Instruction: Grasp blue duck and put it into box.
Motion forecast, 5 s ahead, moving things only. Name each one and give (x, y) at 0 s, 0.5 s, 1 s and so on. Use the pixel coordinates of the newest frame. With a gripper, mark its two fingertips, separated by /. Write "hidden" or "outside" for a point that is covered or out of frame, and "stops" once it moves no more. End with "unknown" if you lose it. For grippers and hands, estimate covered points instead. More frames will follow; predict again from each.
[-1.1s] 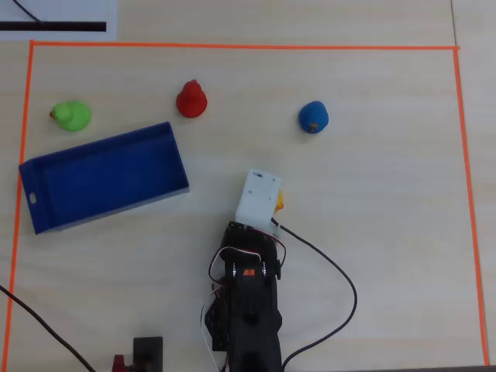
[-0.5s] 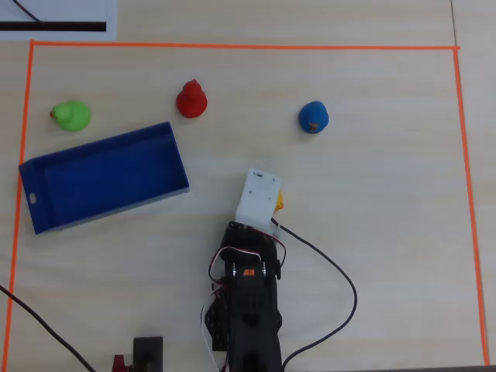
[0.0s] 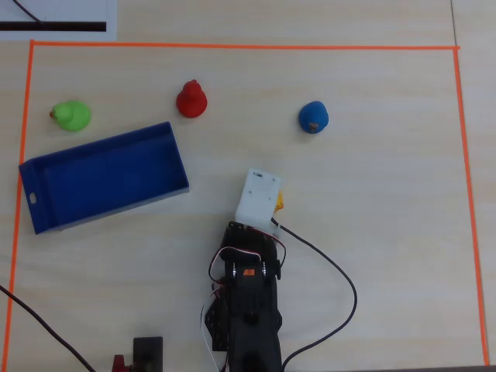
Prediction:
gripper: (245, 230)/(245, 230) (245, 230)/(245, 230) (254, 226)/(253, 226) (375, 134)/(356, 112) (400, 128)/(373, 99) (346, 125)/(320, 102) (345, 123)/(320, 100) (324, 122)/(300, 100) (317, 116)/(302, 102) (316, 117)/(313, 114) (309, 104)/(306, 100)

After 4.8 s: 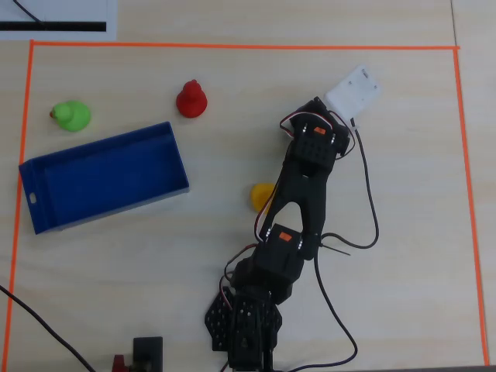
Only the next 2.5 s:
blue duck: hidden (191, 121) hidden hidden hidden (102, 193)
gripper: (316, 120)/(313, 116) (208, 119)/(204, 116) (113, 174)/(108, 173) (168, 152)/(139, 139) (241, 190)/(241, 190) (237, 230)/(237, 230)

